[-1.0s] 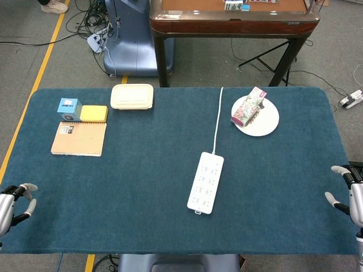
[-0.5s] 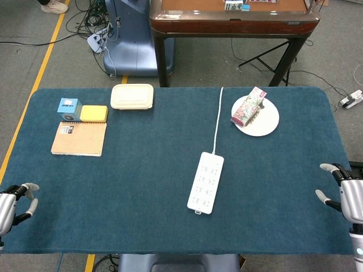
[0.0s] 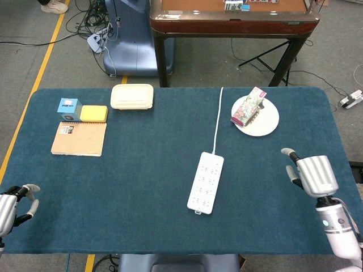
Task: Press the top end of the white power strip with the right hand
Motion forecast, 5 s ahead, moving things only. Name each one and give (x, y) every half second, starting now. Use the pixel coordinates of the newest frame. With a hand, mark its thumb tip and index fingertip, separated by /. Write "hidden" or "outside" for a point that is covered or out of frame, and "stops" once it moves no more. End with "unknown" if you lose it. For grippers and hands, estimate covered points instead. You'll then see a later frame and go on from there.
right robot hand: (288, 167)/(282, 150) (251, 158)/(241, 148) (233, 161)/(225, 153) (224, 164)/(217, 157) (218, 165)/(211, 159) (216, 166)/(210, 160) (217, 166)/(210, 160) (217, 165)/(210, 160) (217, 164)/(210, 157) (246, 168)/(238, 156) (294, 188)/(291, 168)

